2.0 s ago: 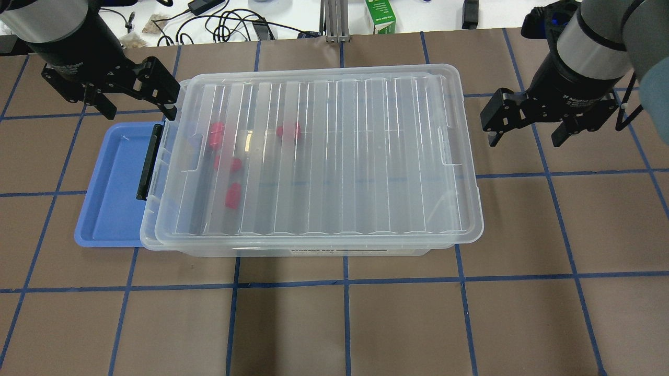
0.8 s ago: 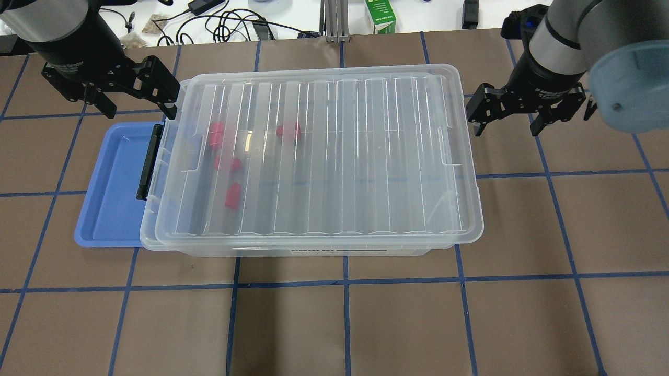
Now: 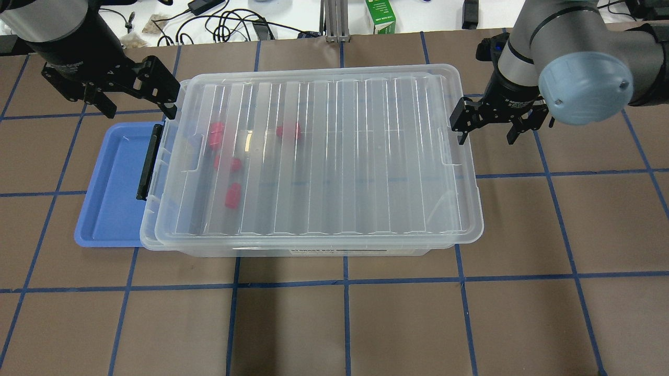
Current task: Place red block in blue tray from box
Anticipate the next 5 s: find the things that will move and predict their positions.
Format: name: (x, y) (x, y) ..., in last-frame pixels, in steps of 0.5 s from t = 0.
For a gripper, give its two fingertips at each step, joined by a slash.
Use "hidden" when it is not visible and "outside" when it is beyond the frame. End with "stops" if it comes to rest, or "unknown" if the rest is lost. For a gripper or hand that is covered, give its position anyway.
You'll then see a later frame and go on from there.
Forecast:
clear plastic box lid: (322, 154) (322, 154) (322, 154) (327, 153) (336, 153) (351, 152) (375, 151) (392, 150) (401, 150) (407, 150) (407, 150)
robot's right gripper: (463, 140)/(508, 140) (461, 144)/(505, 143) (462, 144)/(506, 143) (466, 141)/(510, 138) (473, 140)/(516, 134) (489, 139)/(533, 132) (512, 137)/(555, 130) (531, 136)/(574, 128) (539, 137)/(583, 128) (546, 134)/(591, 125) (553, 117)/(606, 112)

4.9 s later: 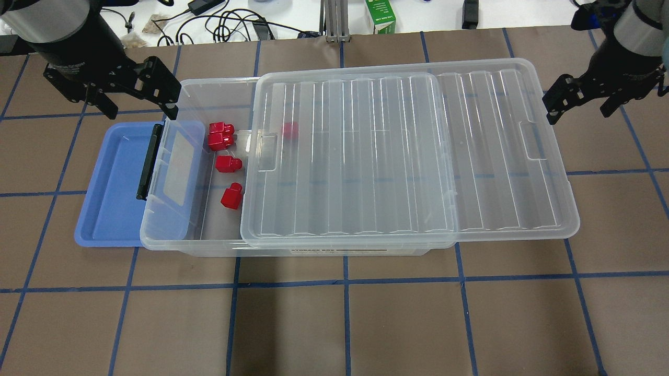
robot's left gripper: (118, 115)/(173, 115) (142, 141)/(192, 141) (174, 161)/(217, 163) (190, 173)/(230, 175) (197, 175)/(236, 178) (204, 184)/(242, 186) (209, 191)/(245, 193) (210, 198)/(246, 199) (213, 200)/(248, 201) (213, 202)/(248, 203) (217, 207)/(242, 207)
robot's right gripper: (551, 121)/(601, 114) (548, 115)/(608, 117) (515, 126)/(575, 128) (509, 128)/(568, 130) (502, 131)/(562, 132) stops

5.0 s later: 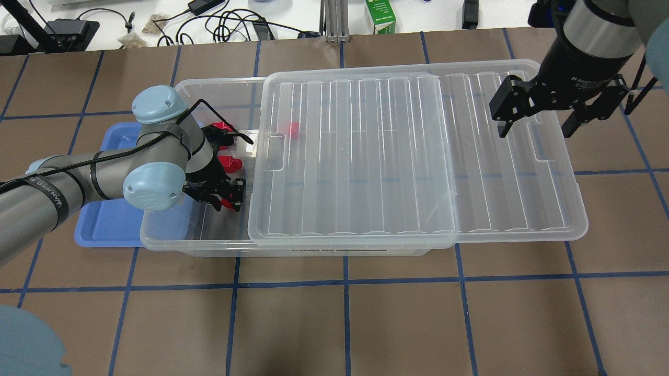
red block: (229, 196) (224, 183) (209, 162) (173, 124) (122, 119) (127, 137) (133, 159) (138, 176) stops
robot's left gripper: (218, 207)/(241, 207) (220, 203)/(233, 203) (207, 174)/(221, 174) (170, 134)/(185, 134) (106, 134)/(119, 135) (109, 156)/(120, 158) (116, 165)/(128, 167) (98, 154)/(125, 159) (91, 118)/(130, 124) (130, 98)/(179, 103) (146, 109)/(199, 117)
robot's right gripper: (503, 132)/(562, 133) (504, 132)/(563, 132) (503, 131)/(562, 132) (502, 130)/(562, 131) (503, 131)/(562, 132) (504, 132)/(563, 133) (504, 132)/(563, 133) (503, 133)/(562, 133) (504, 132)/(563, 132) (518, 122)/(575, 123) (569, 120)/(623, 120)

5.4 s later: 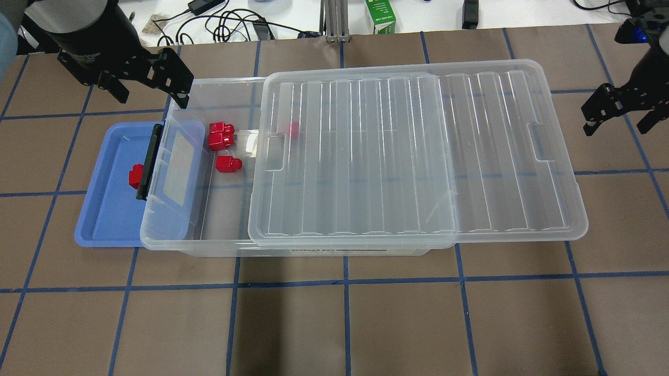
clear plastic box lid: (414, 151) (414, 151) (414, 151) (408, 151) (388, 152) (357, 153) (332, 154) (323, 154) stops
robot's left gripper: (129, 99)/(184, 103) (116, 104)/(173, 103) (114, 109)/(170, 105) (115, 108)/(171, 104) (115, 108)/(171, 104) (115, 108)/(171, 104) (116, 111)/(172, 106) stops
robot's right gripper: (589, 130)/(639, 129) (577, 149)/(625, 147) (572, 151)/(619, 149) (567, 152)/(614, 151) (542, 152)/(588, 150) (508, 151)/(555, 150) (479, 155)/(525, 154) (476, 145)/(522, 144) (490, 117)/(544, 116) (490, 124)/(549, 124) (483, 144)/(539, 145)

